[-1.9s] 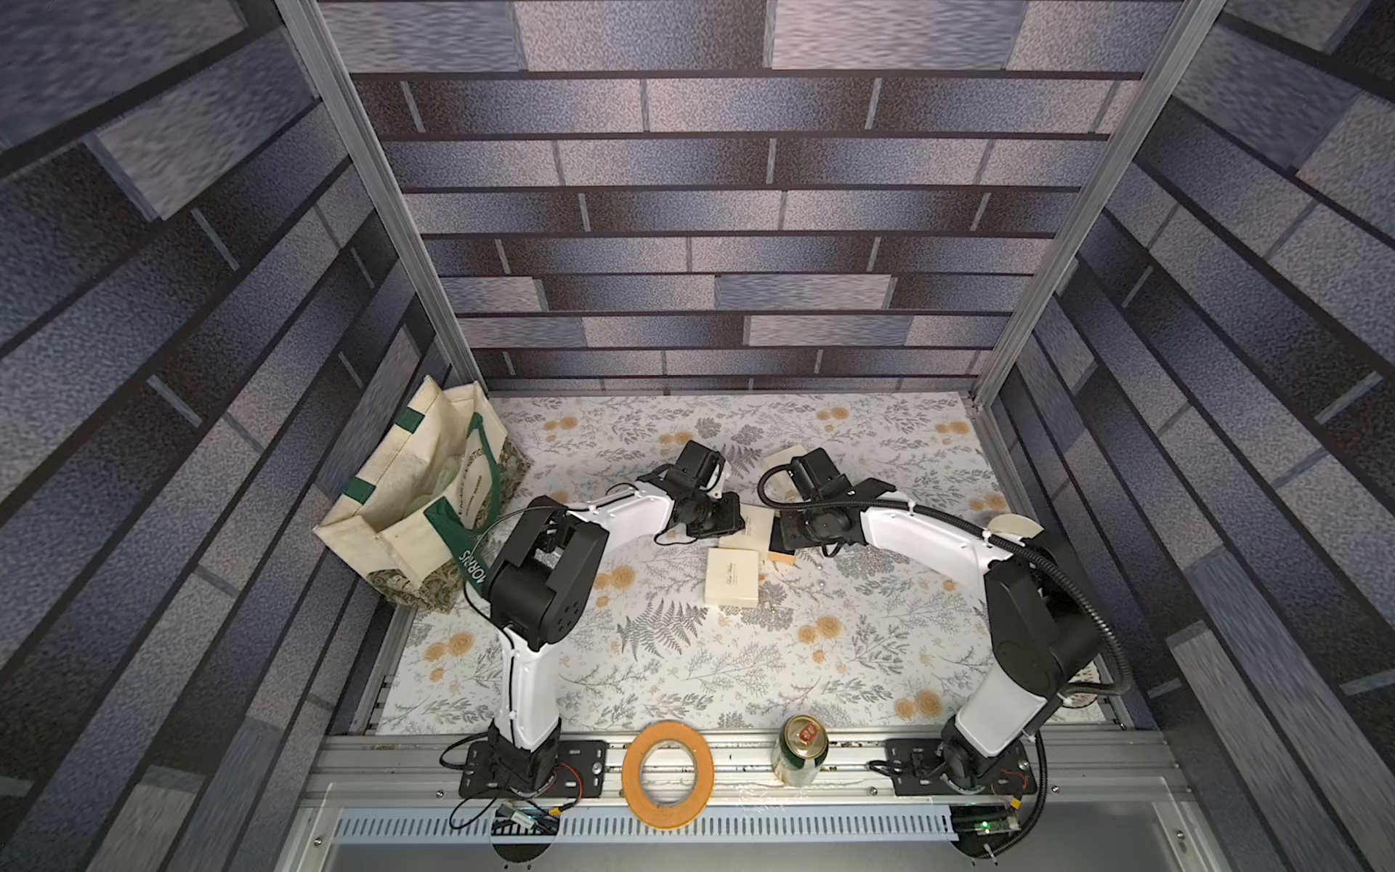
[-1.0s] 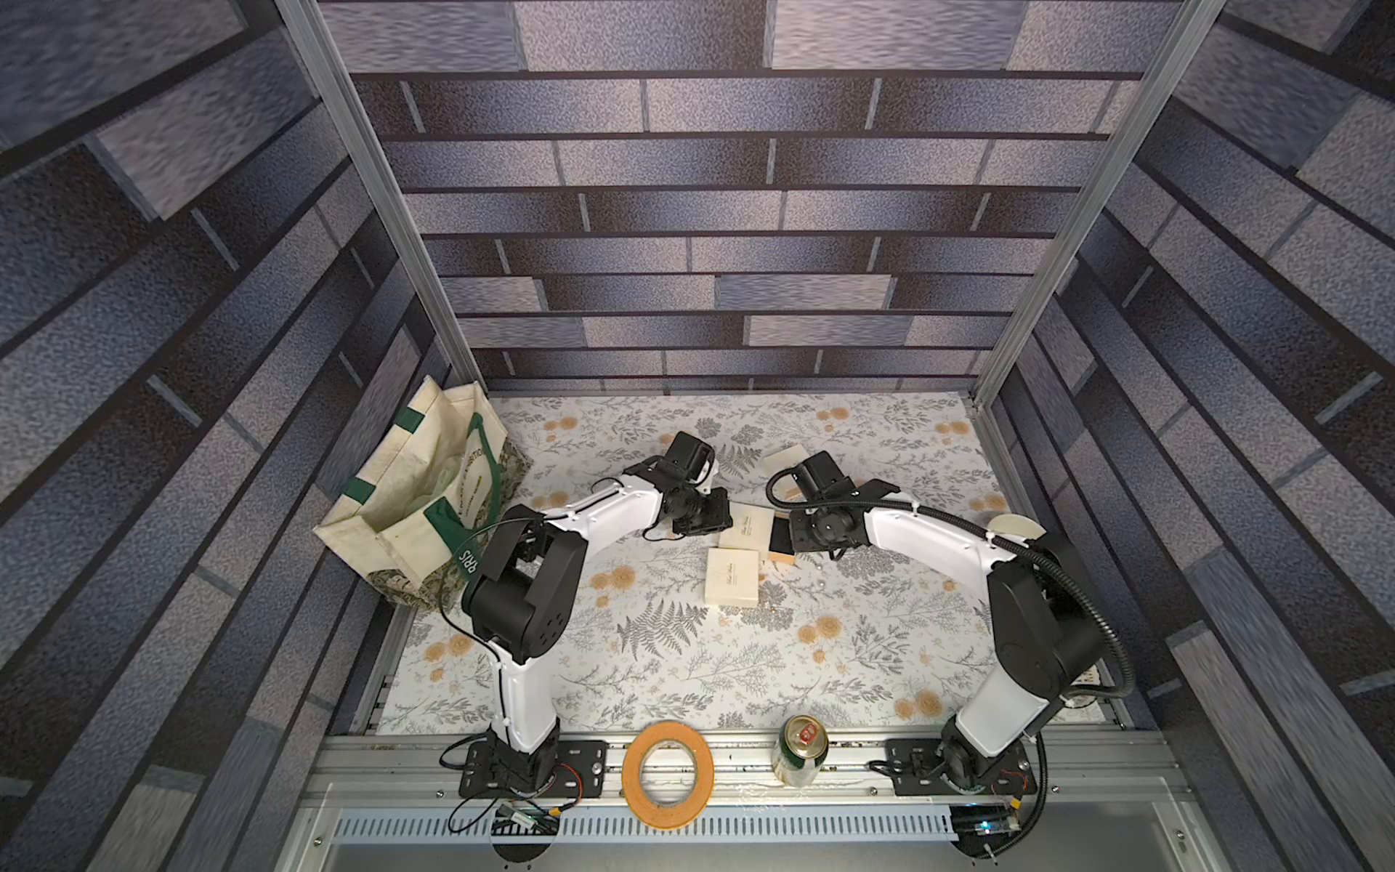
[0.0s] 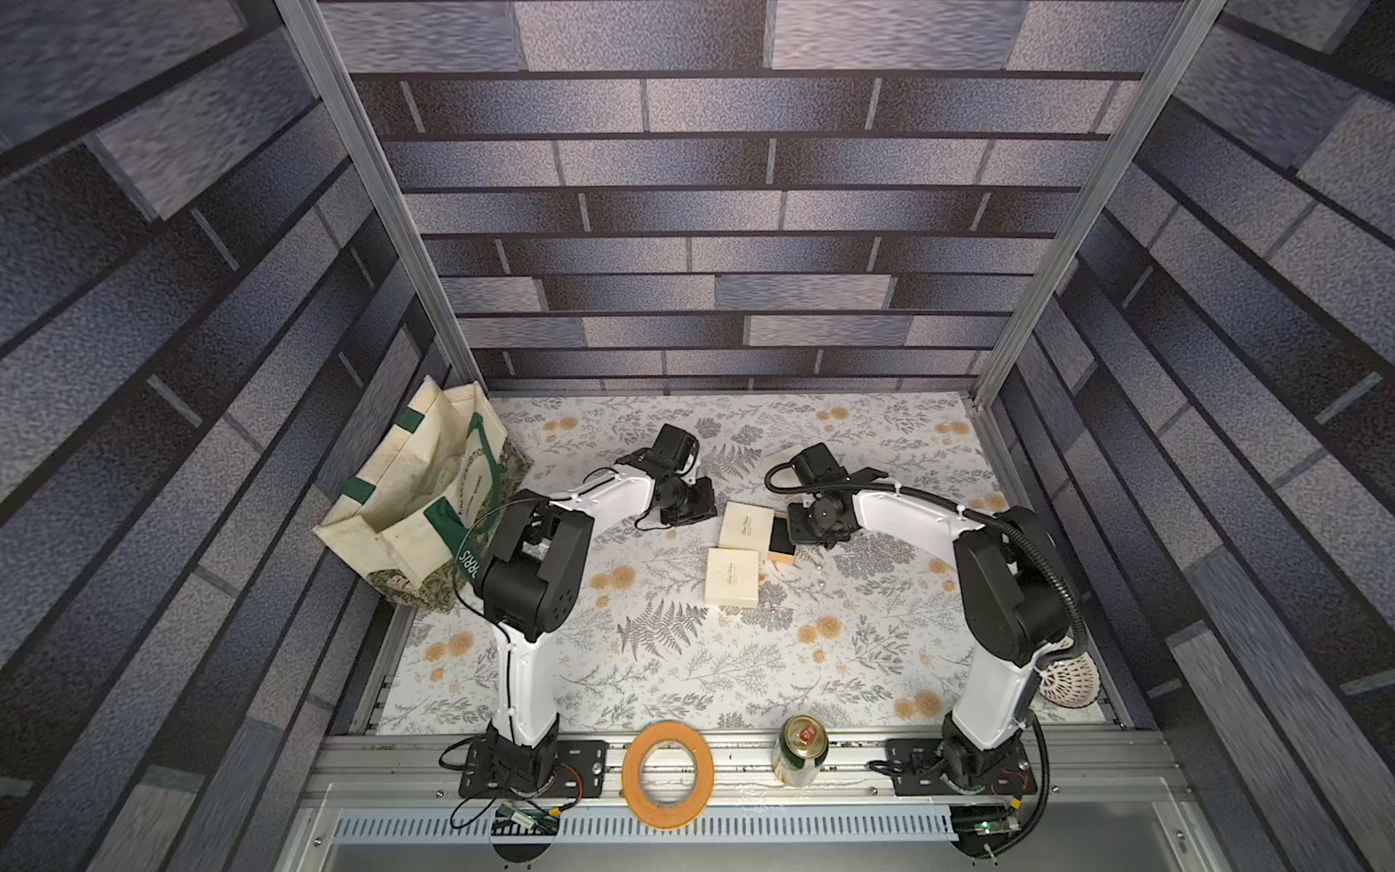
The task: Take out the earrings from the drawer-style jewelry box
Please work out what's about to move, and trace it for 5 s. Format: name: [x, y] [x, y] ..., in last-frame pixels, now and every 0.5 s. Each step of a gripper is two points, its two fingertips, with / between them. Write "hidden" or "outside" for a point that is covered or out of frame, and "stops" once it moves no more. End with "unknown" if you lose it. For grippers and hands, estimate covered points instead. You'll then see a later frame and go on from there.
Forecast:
robot's left gripper: [711, 515]/[718, 514] [718, 521]/[724, 520] [719, 522]/[725, 521] [716, 527]/[722, 526] [708, 527]/[715, 526] [704, 523]/[711, 521] [692, 504]/[702, 502] [710, 469]/[722, 465] stops
robot's right gripper: [801, 535]/[804, 535] [799, 536]/[802, 536] [789, 532]/[793, 532] [772, 528]/[775, 528] [764, 533]/[767, 533] [759, 532]/[764, 532] [767, 511]/[779, 510] [798, 447]/[816, 450] [798, 447]/[818, 452] [792, 442]/[811, 448] [773, 450]/[787, 454]

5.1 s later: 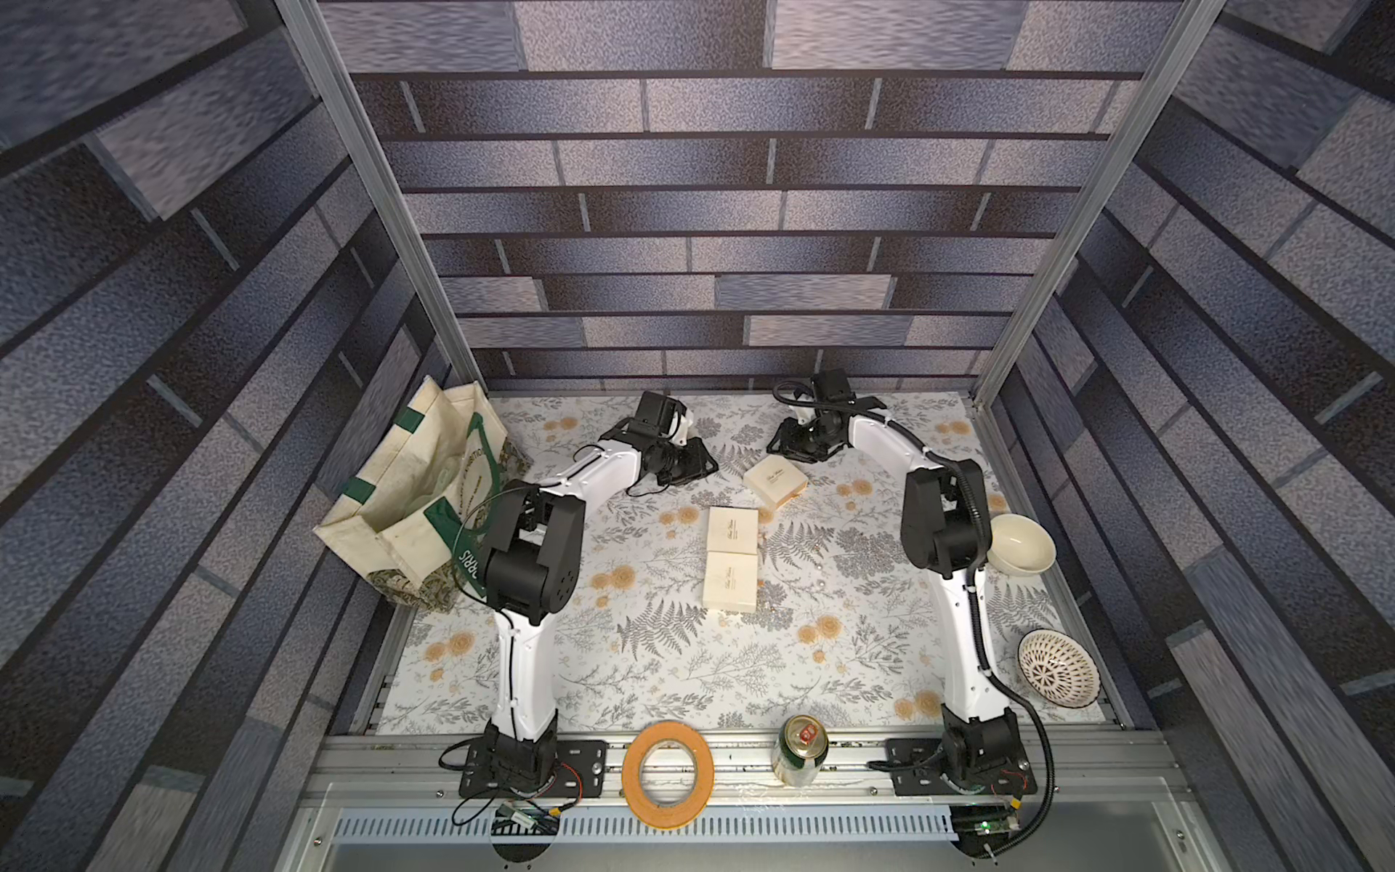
cream drawer-style jewelry box: [776, 480] [756, 497] stops
robot's left gripper: [706, 471]/[717, 467] [701, 487]/[712, 483] [701, 494]/[713, 490] [736, 469]/[748, 467] [748, 492]/[760, 489] [746, 504]/[757, 501] stops
robot's right gripper: [767, 450]/[781, 454] [731, 465]/[743, 467] [745, 467]/[760, 469] [786, 471]/[802, 475] [789, 502]/[800, 506] [786, 500]/[795, 504] stops

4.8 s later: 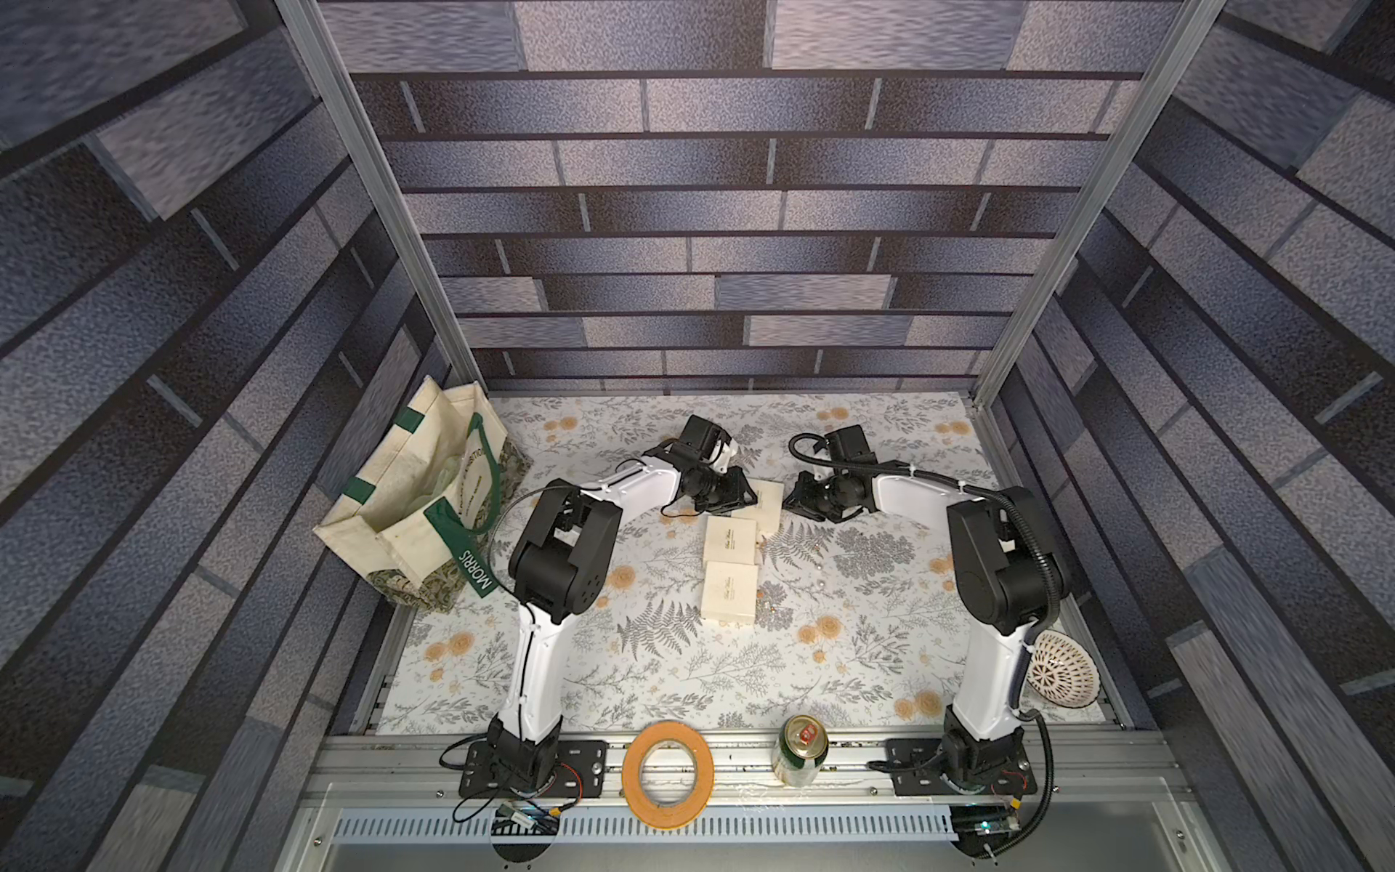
robot's right gripper: [782, 506]/[787, 508] [782, 508]/[786, 510] [782, 508]/[788, 510] [783, 509]/[787, 511] [782, 508]/[786, 510] [782, 505]/[785, 507] [783, 508]/[784, 509] [788, 512]/[789, 512] [795, 510]/[796, 510] [805, 513]/[805, 513] [815, 519]/[815, 519]

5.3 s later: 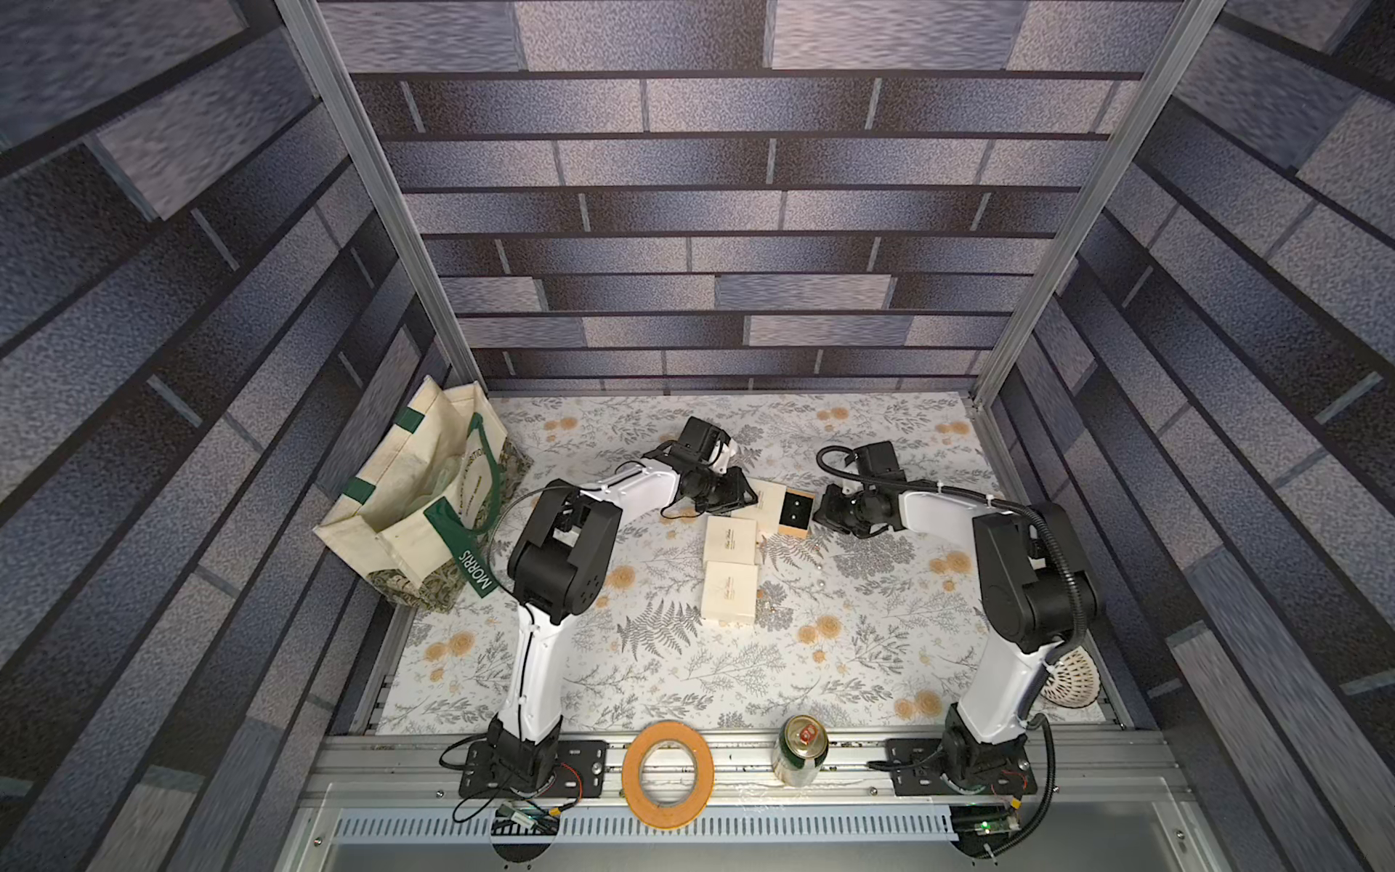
robot's right gripper: [816, 517]/[817, 517] [811, 498]/[820, 502] [793, 492]/[800, 494] [789, 506]/[796, 507] stops

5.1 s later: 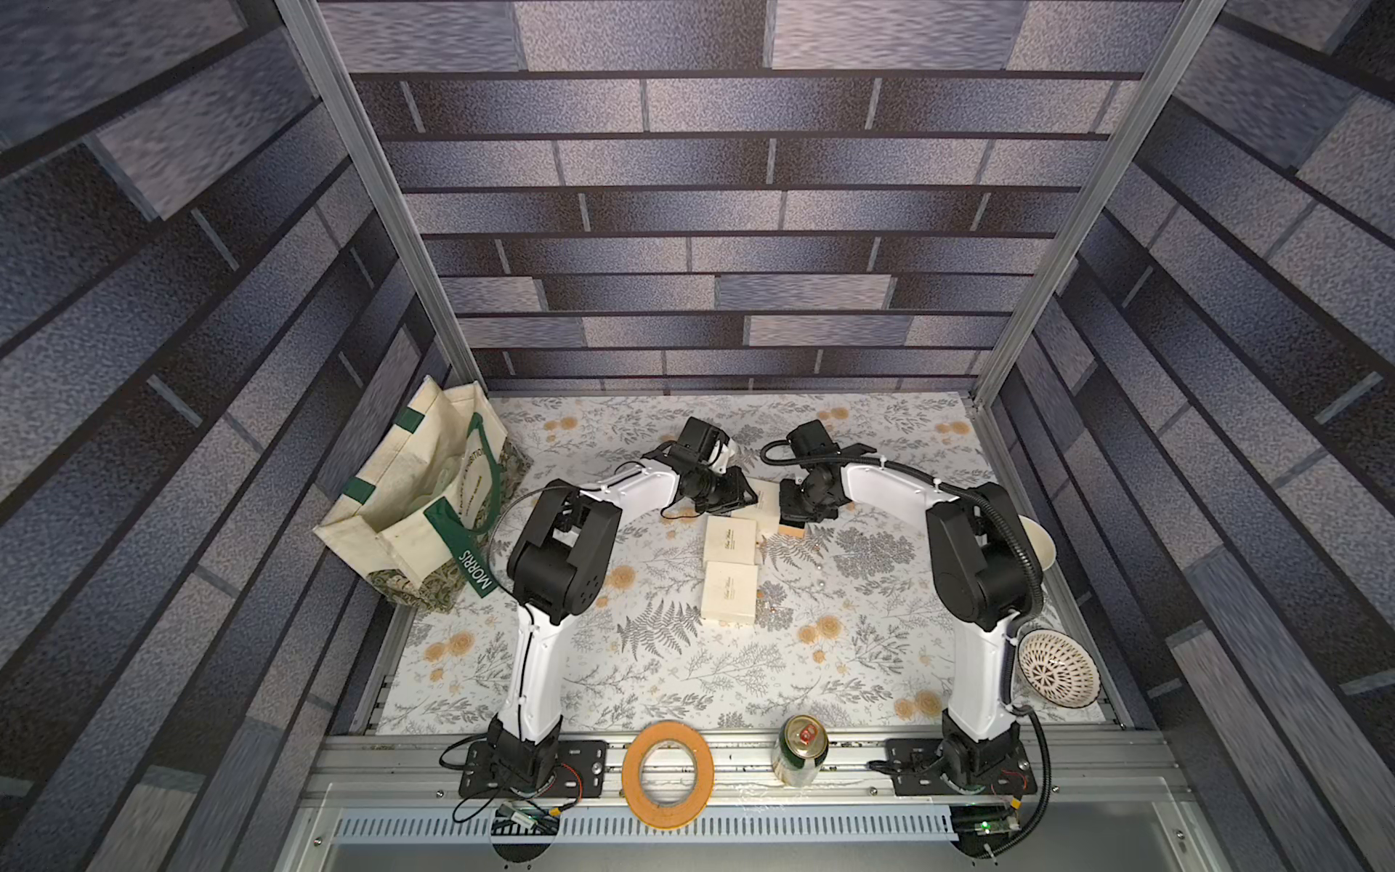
robot's right gripper: [788, 514]/[793, 515] [790, 511]/[794, 511] [801, 499]/[805, 499] [825, 515]/[829, 515] [819, 526]/[824, 527] [815, 528]/[825, 530] [810, 504]/[823, 506] [796, 487]/[805, 488] [793, 494]/[801, 495] stops

